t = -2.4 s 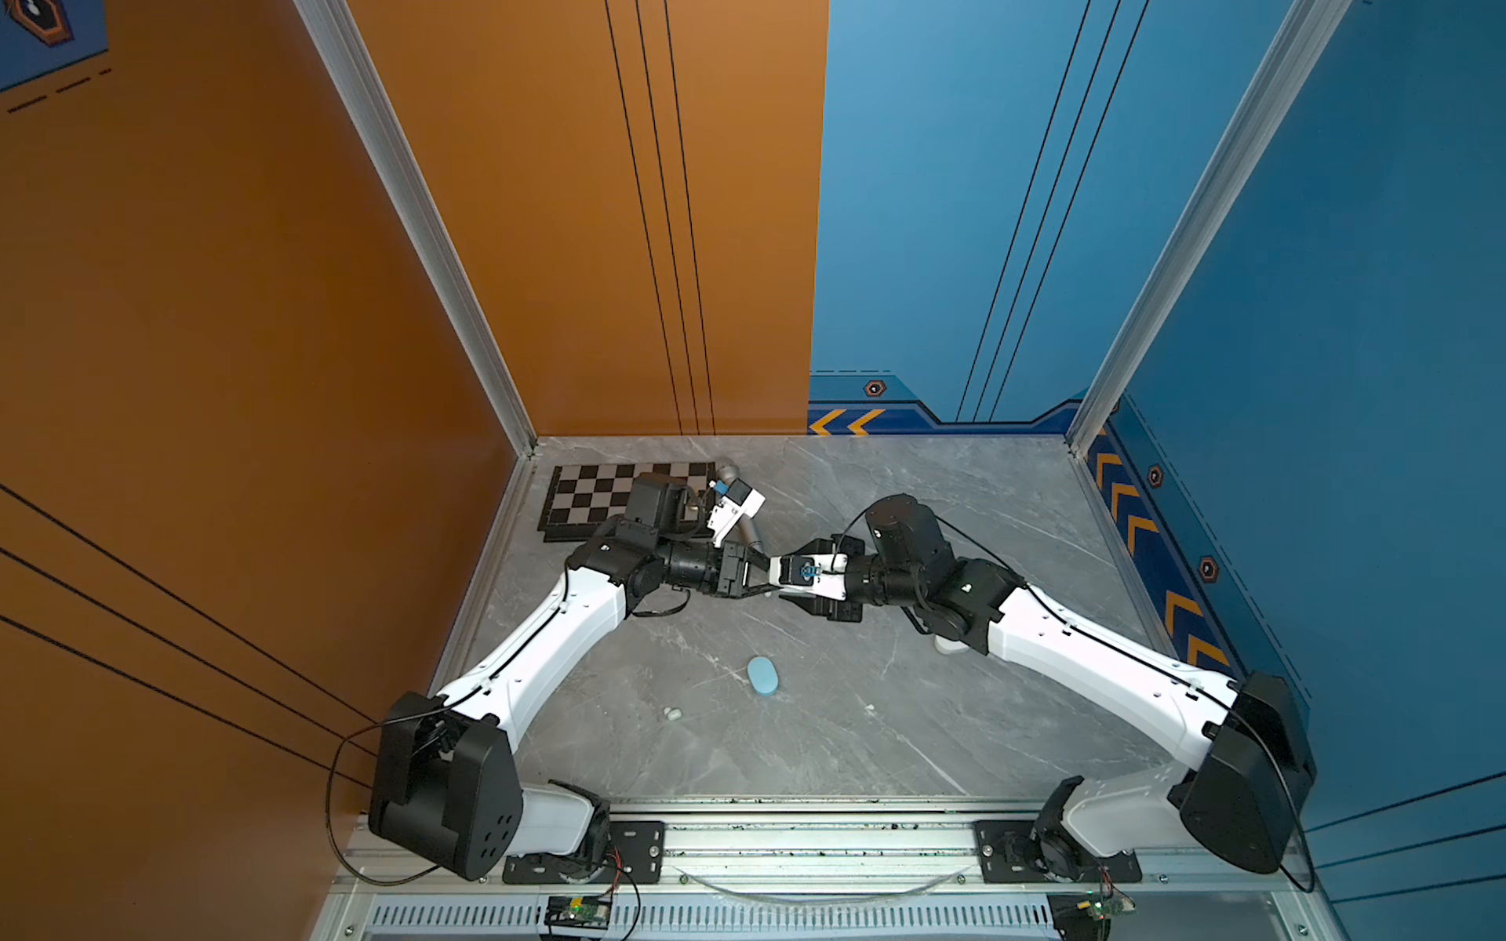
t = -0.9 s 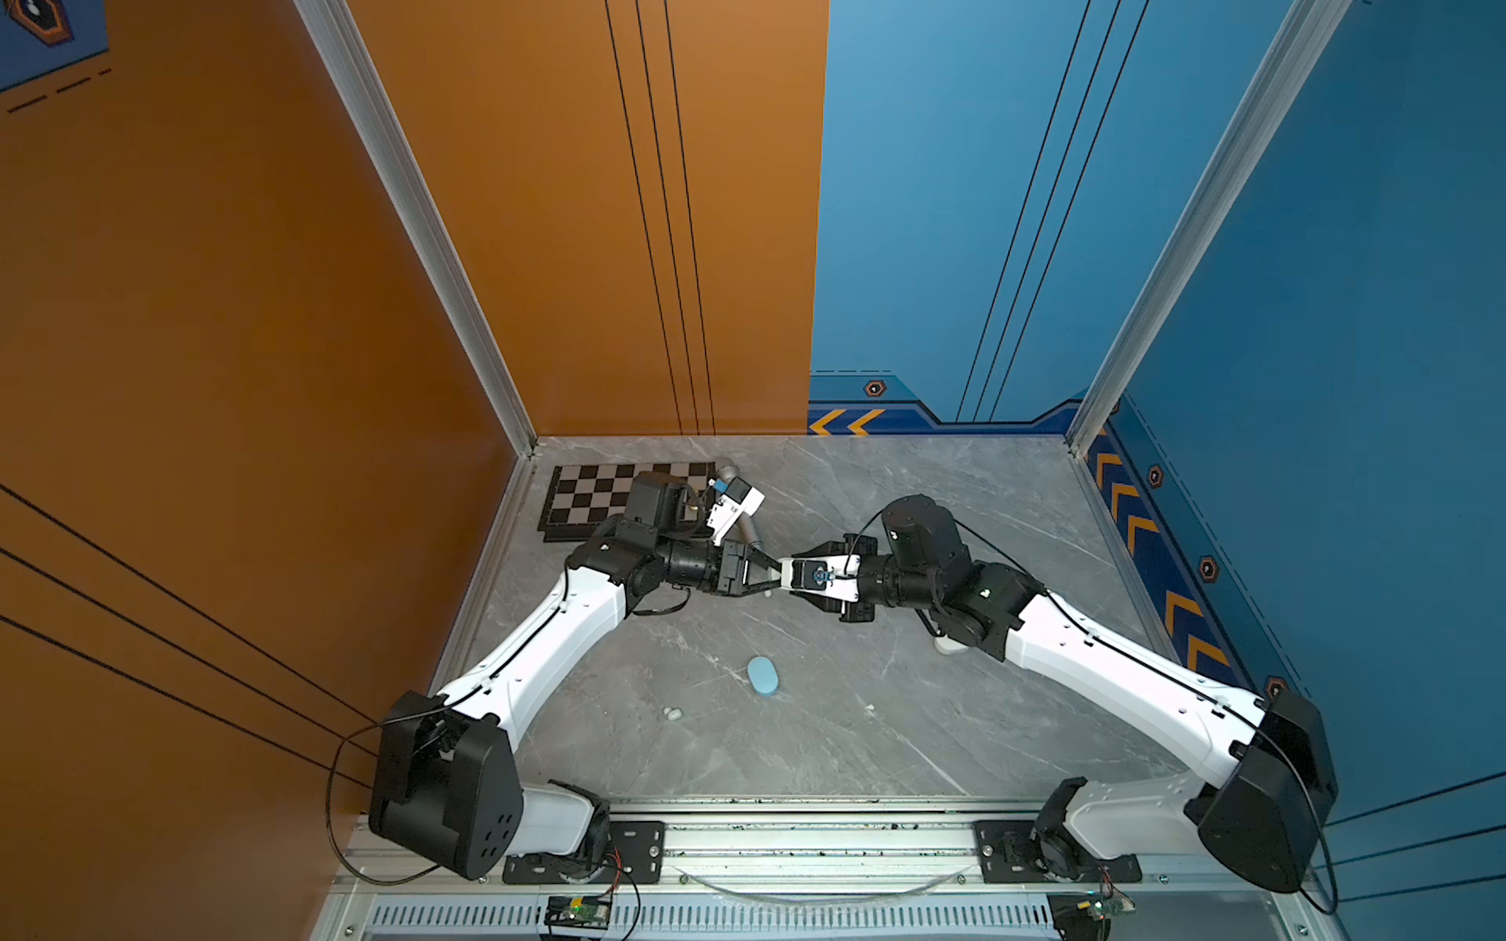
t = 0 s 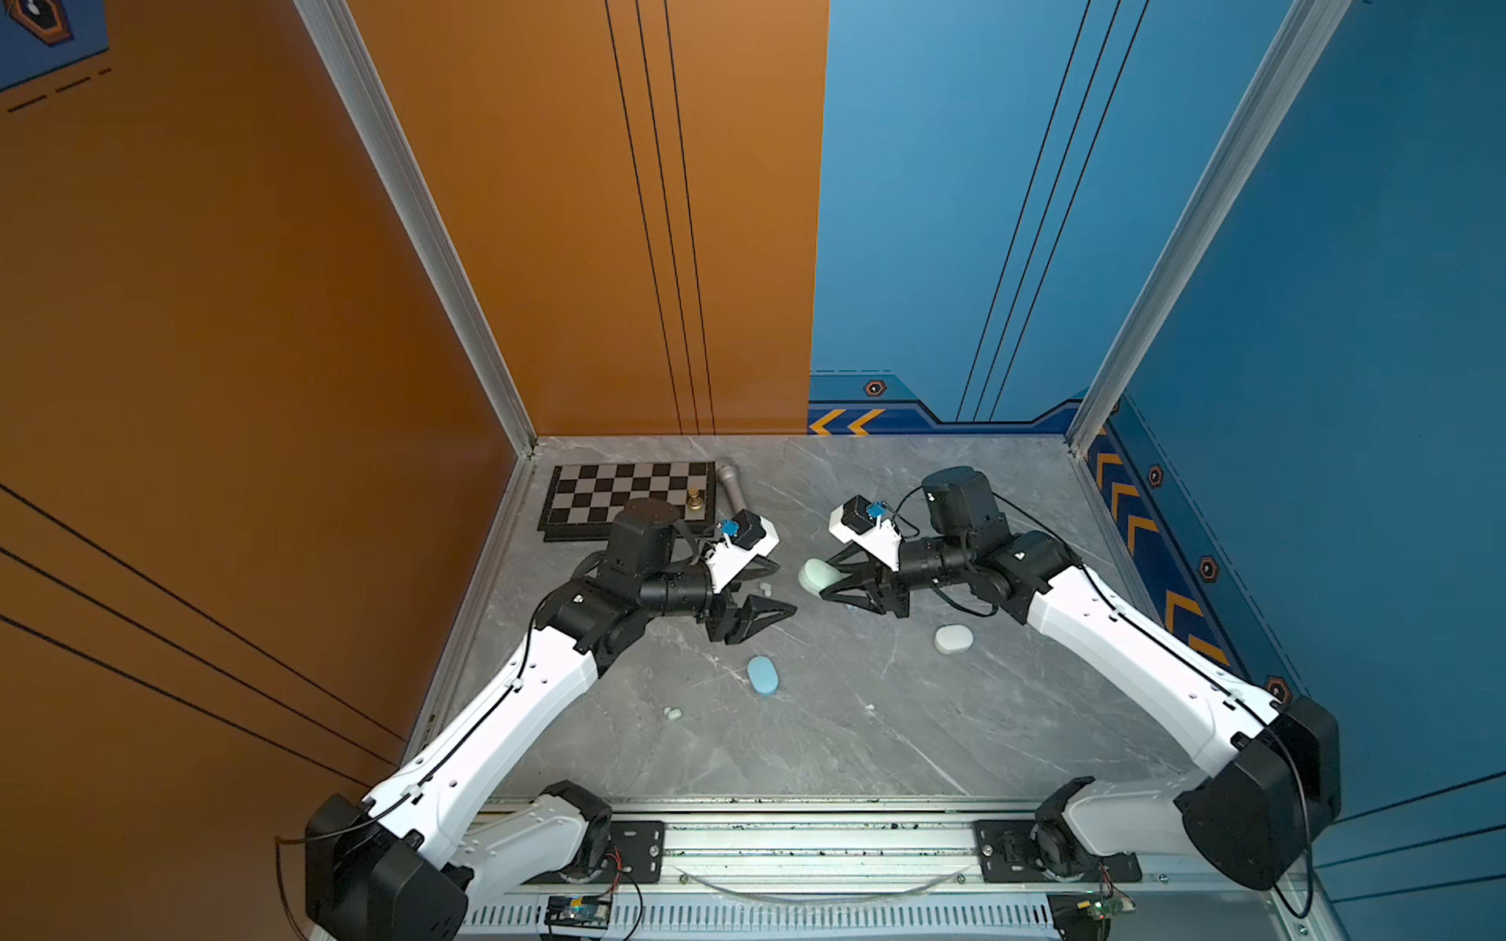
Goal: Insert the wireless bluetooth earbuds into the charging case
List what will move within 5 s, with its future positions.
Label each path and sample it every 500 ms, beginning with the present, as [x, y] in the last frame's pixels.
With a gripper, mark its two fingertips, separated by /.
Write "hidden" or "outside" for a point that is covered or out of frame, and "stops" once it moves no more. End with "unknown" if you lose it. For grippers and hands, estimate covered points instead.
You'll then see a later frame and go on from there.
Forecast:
robot's left gripper: [777, 569]/[793, 609] [798, 575]/[806, 609] [805, 581]/[810, 615] [803, 585]/[808, 614] [801, 589]/[807, 624] [801, 591]/[806, 621] [801, 594]/[805, 619] [800, 593]/[805, 617] [800, 593]/[805, 617] [808, 583]/[812, 607] [812, 580]/[817, 602]

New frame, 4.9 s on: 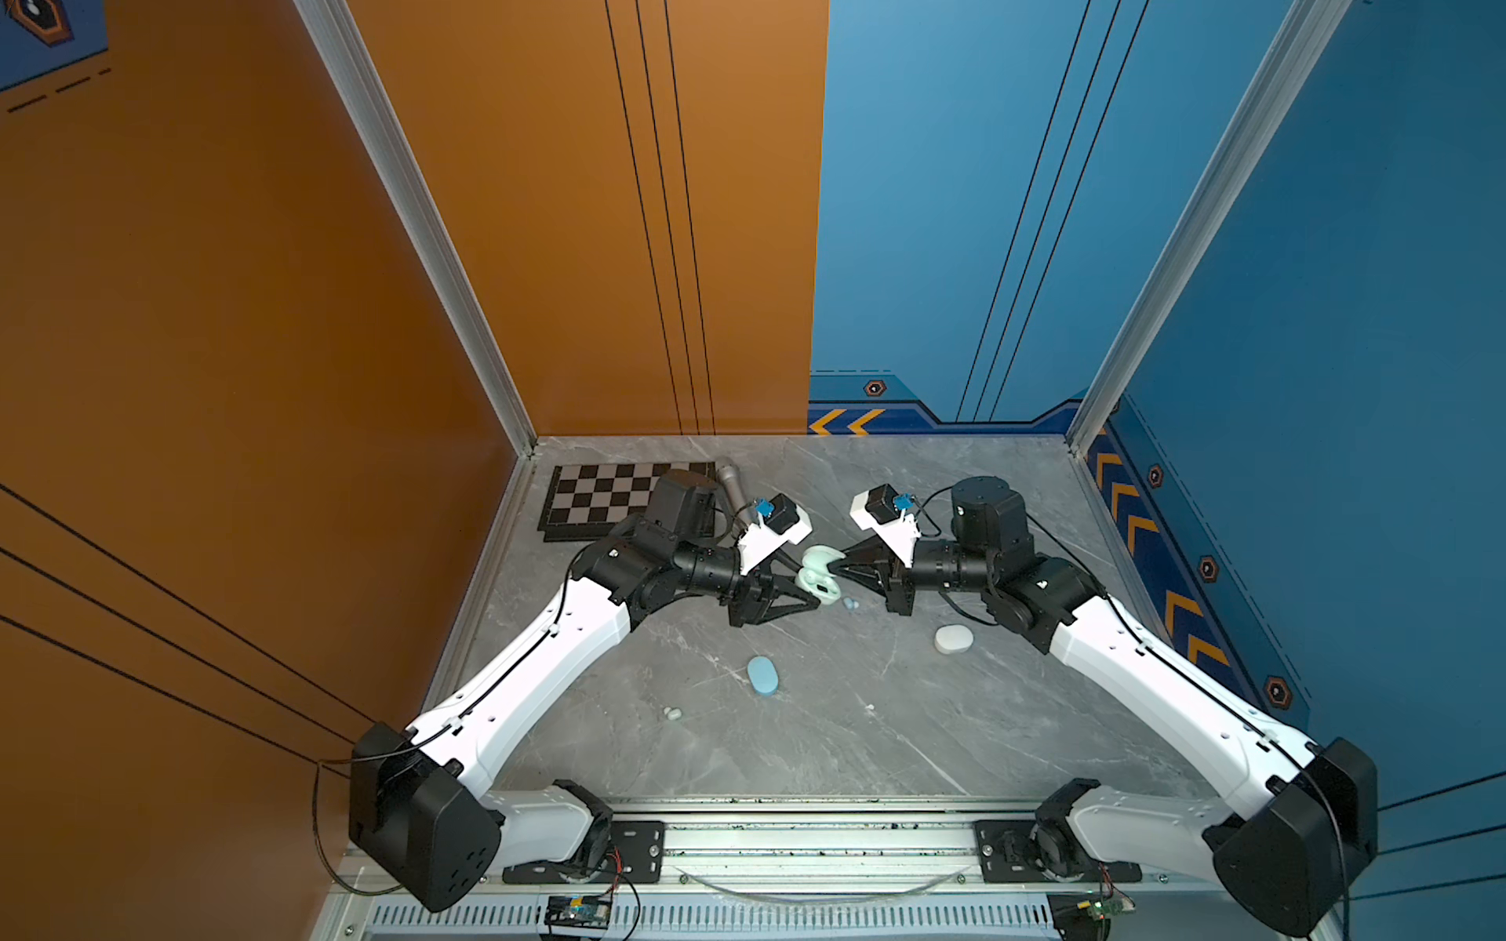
mint green charging case: [819, 574] [820, 571] [816, 572] [800, 564] [772, 539] [730, 545] [713, 572] stops
robot's left gripper: [812, 581]/[817, 603] [798, 561]/[811, 595] [808, 533]/[819, 563] [814, 551]/[816, 558] [764, 515]/[768, 520] [704, 501]/[709, 505] [696, 555]/[700, 557] stops
robot's right gripper: [829, 566]/[830, 562] [834, 557]/[835, 554] [824, 558]/[826, 554] [823, 558]/[824, 554] [861, 496]/[871, 489] [803, 568]/[815, 563] [764, 585]/[779, 576] [753, 589]/[764, 581] [757, 593]/[771, 583] [755, 606]/[770, 596] [757, 612]/[767, 606]

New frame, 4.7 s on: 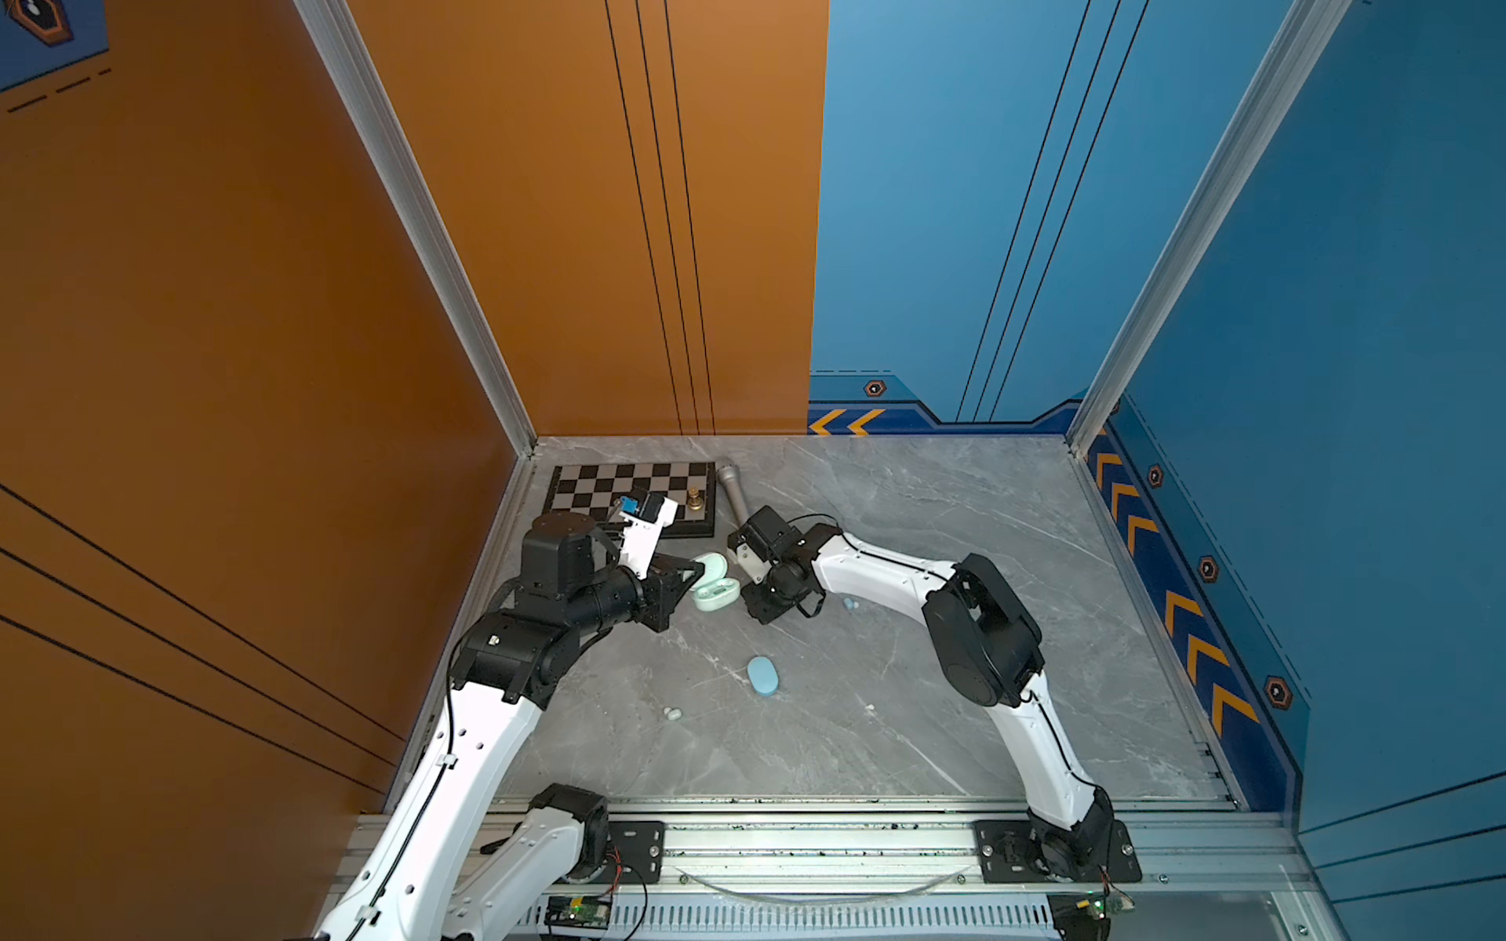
mint green charging case: [713, 583] [710, 581] [709, 581] [708, 581] [708, 581] [709, 581] [711, 580] [730, 563] [758, 537] [769, 527] [769, 526]
mint wireless earbud: hidden hidden [760, 595] hidden hidden hidden hidden [807, 534] [796, 528] hidden hidden
robot's left gripper: [698, 567]/[703, 569] [693, 564]/[698, 567] [692, 564]/[697, 566] [692, 564]/[697, 566] [692, 564]/[697, 566] [692, 564]/[697, 566] [693, 565]/[698, 567] [712, 550]/[717, 552] [748, 523]/[753, 525] [760, 512]/[764, 514] [760, 508]/[765, 510]
robot's right gripper: [752, 613]/[764, 605] [767, 585]/[782, 580] [761, 580]/[781, 578] [755, 594]/[769, 592] [751, 589]/[764, 588] [754, 587]/[761, 587] [757, 585]/[764, 584] [796, 546]/[803, 546] [803, 524]/[810, 525] [780, 517]/[786, 517] [769, 520]/[775, 521]

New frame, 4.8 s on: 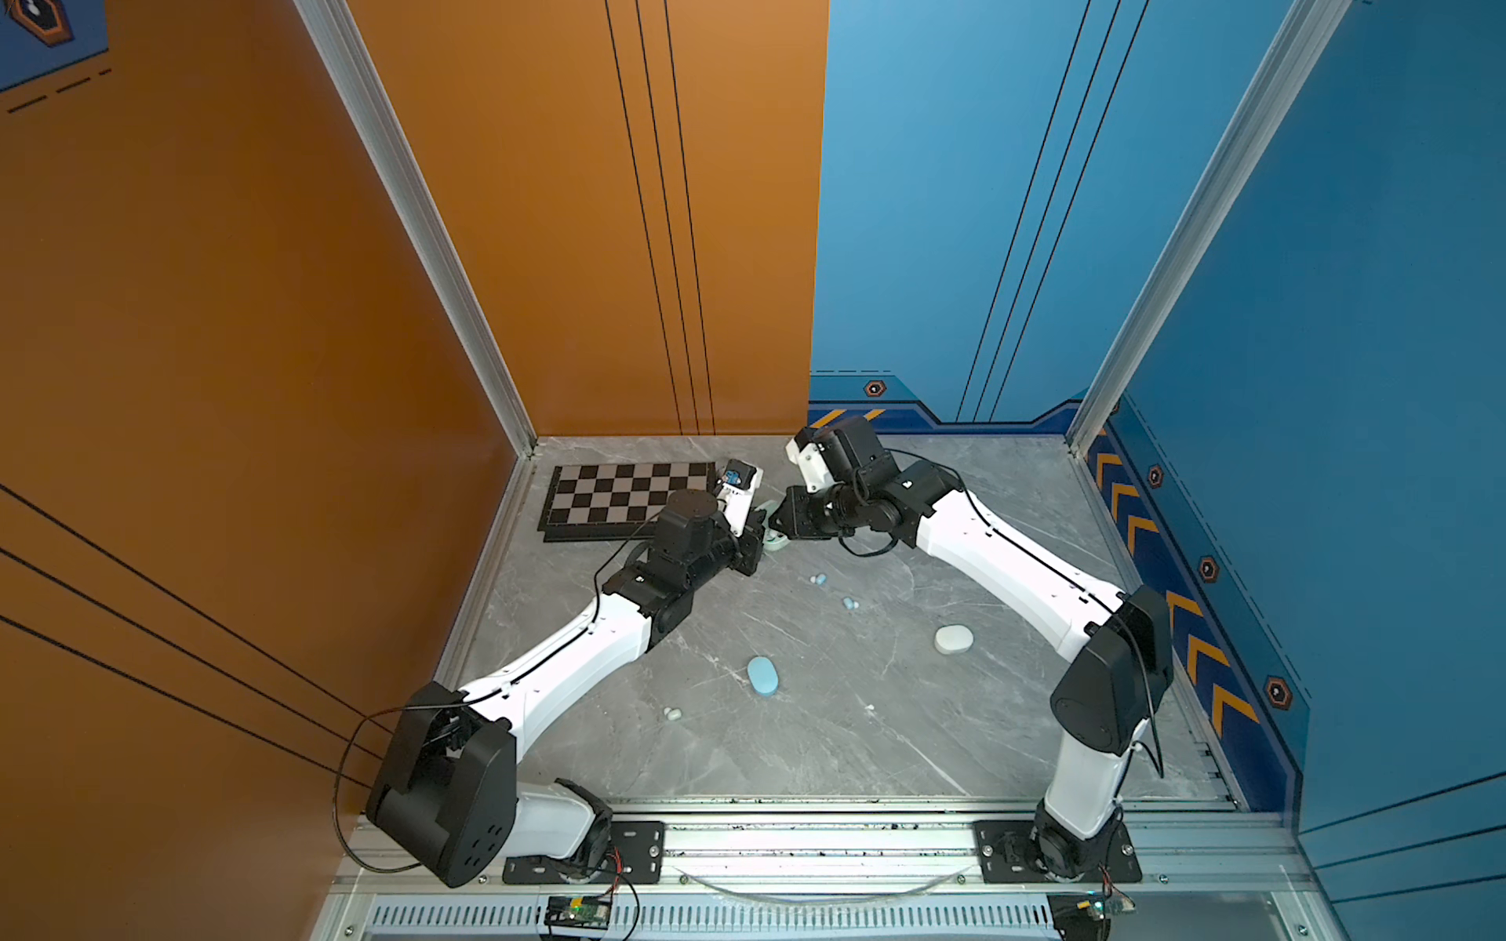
mint green charging case: [769, 527] [768, 525] [767, 523] [767, 522] [767, 522] [765, 522] [765, 522] [761, 519] [760, 514] [715, 505] [634, 549]
mint wireless earbud: hidden hidden hidden hidden hidden hidden hidden hidden [769, 518] [726, 508] [648, 549]
robot's left gripper: [760, 511]/[765, 514] [760, 506]/[765, 508] [758, 506]/[763, 508] [758, 506]/[762, 508] [757, 507]/[762, 509] [756, 506]/[761, 509] [754, 506]/[759, 509] [749, 502]/[753, 504] [745, 498]/[750, 500] [714, 489]/[719, 492] [606, 534]/[612, 535]
robot's right gripper: [772, 523]/[779, 523] [768, 522]/[774, 522] [768, 523]/[774, 523] [765, 523]/[775, 524] [761, 524]/[773, 524] [761, 525]/[770, 525] [760, 526]/[768, 524] [755, 526]/[769, 524] [771, 507]/[786, 506] [794, 520]/[806, 517] [700, 680]/[705, 659]

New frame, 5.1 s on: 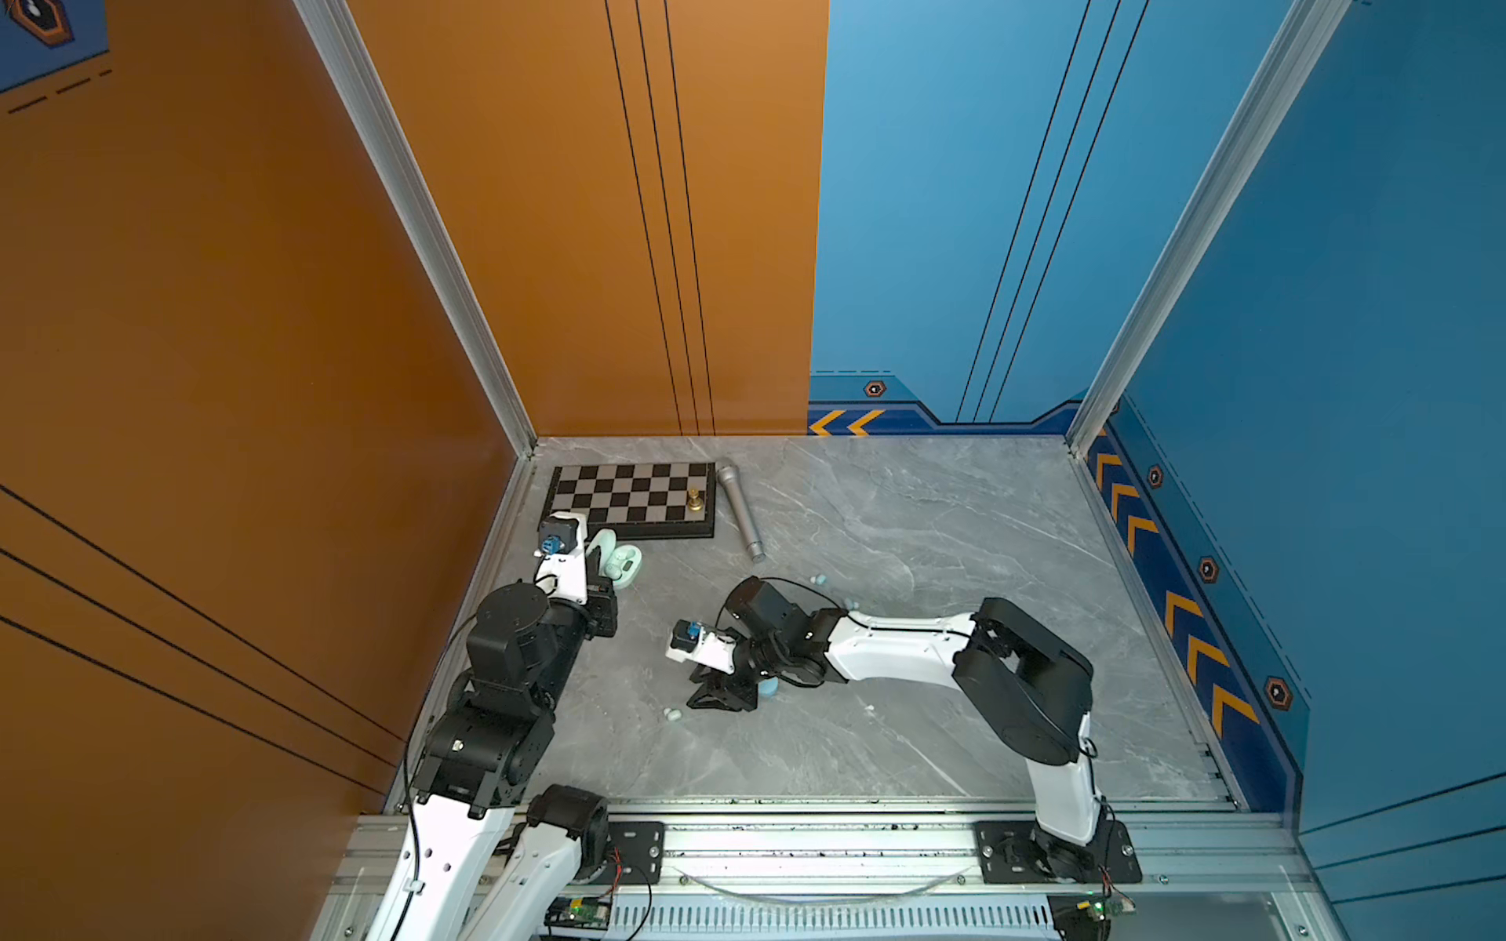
mint green charging case: [617, 560] [609, 583] [614, 581] [651, 566] [719, 547] [745, 538] [743, 542] [736, 547] [729, 554] [723, 561] [722, 564]
mint wireless earbud: [631, 560] [623, 583] [628, 582] [664, 569] [731, 551] [756, 542] [752, 546] [745, 551] [738, 558] stops
mint wireless earbud: [673, 713] hidden hidden hidden hidden hidden [821, 640] stops
robot's left gripper: [593, 548]/[599, 549] [583, 579]/[590, 579] [583, 573]/[590, 573] [634, 551]/[640, 553] [718, 527]/[723, 529] [734, 517]/[738, 520] [727, 524]/[731, 527] [719, 529]/[724, 532] [712, 538]/[716, 541] stops
robot's right gripper: [691, 702]/[694, 678] [673, 739]/[671, 714] [665, 719]/[665, 709] [732, 648]/[735, 640] [809, 662]/[813, 655] [820, 650]/[837, 633] [841, 592]/[863, 592] [816, 625]/[838, 632] [812, 629]/[834, 636] stops

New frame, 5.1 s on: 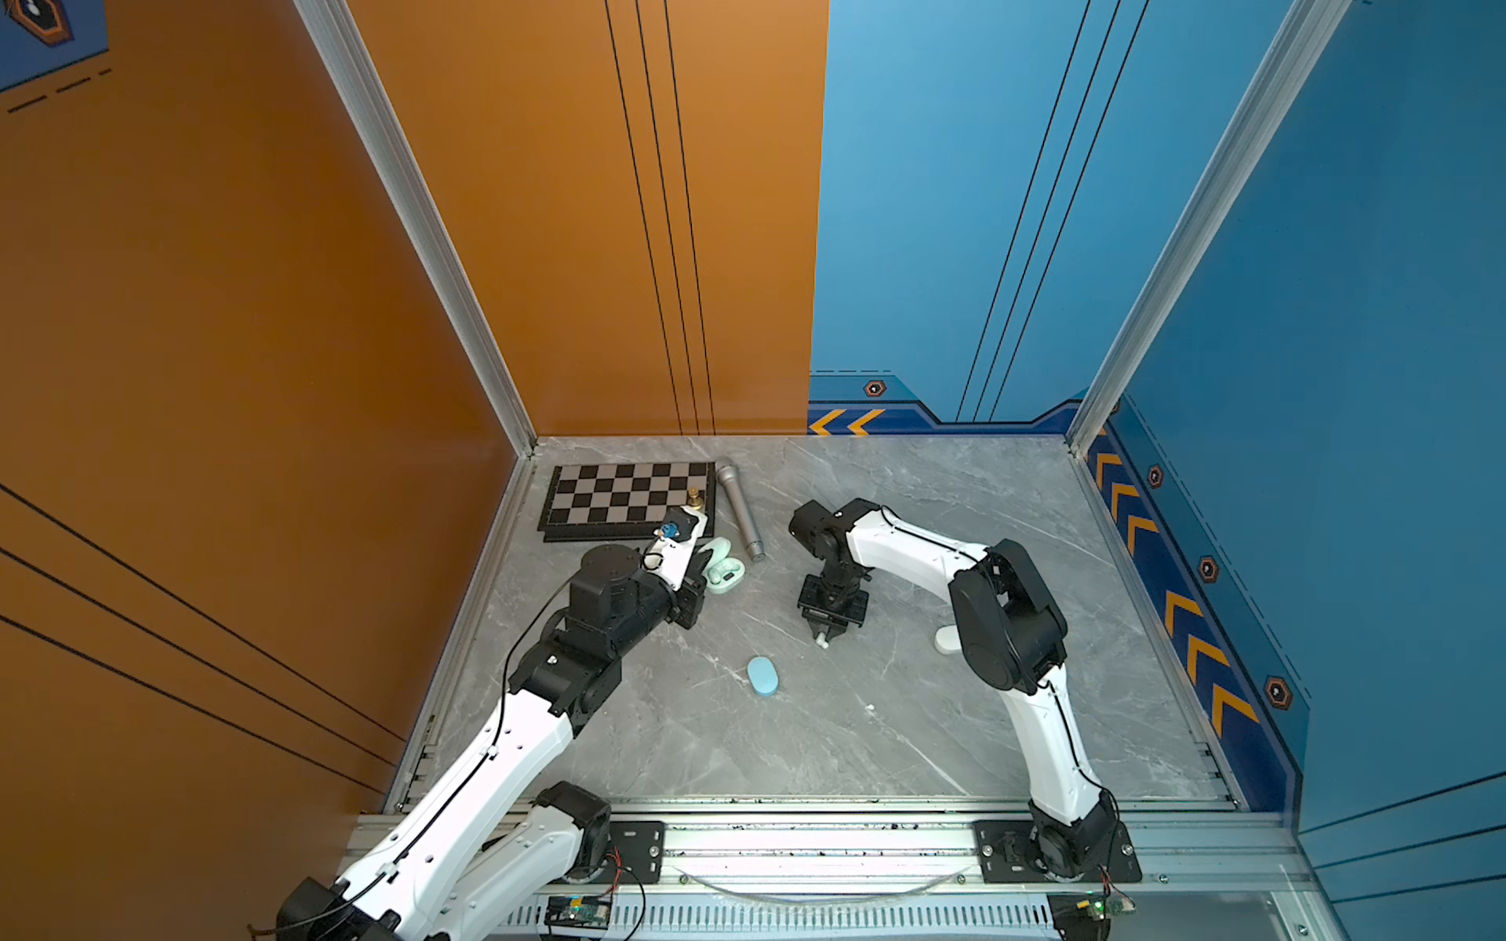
mint green charging case: [722, 565] [727, 562] [759, 556] [791, 549] [807, 553] [810, 548] [812, 548] [821, 548] [841, 566] [886, 618] [899, 624]
mint wireless earbud: [734, 569] [737, 567] [769, 561] [801, 556] [817, 562] [819, 560] [822, 560] [830, 558] [850, 575] [895, 627] [909, 631]
mint wireless earbud: [821, 640] [826, 635] [827, 601] [828, 567] [807, 544] [807, 553] [810, 558] [815, 559] [834, 577] [881, 629] [894, 633]
robot's left gripper: [705, 549]/[710, 552] [709, 547]/[714, 550] [748, 539]/[752, 542] [782, 529]/[785, 533] [802, 531]/[805, 535] [805, 527]/[808, 532] [806, 527]/[809, 532] [809, 521]/[812, 526] [838, 543]/[841, 548] [886, 608]/[888, 613] [898, 605]/[901, 609]
robot's right gripper: [817, 636]/[826, 639] [824, 630]/[830, 632] [849, 576]/[855, 577] [828, 557]/[832, 557] [813, 538]/[816, 538] [815, 546]/[819, 546] [816, 545]/[823, 545] [830, 522]/[840, 522] [942, 452]/[955, 459] [997, 543]/[1015, 557] [996, 560]/[1015, 573]

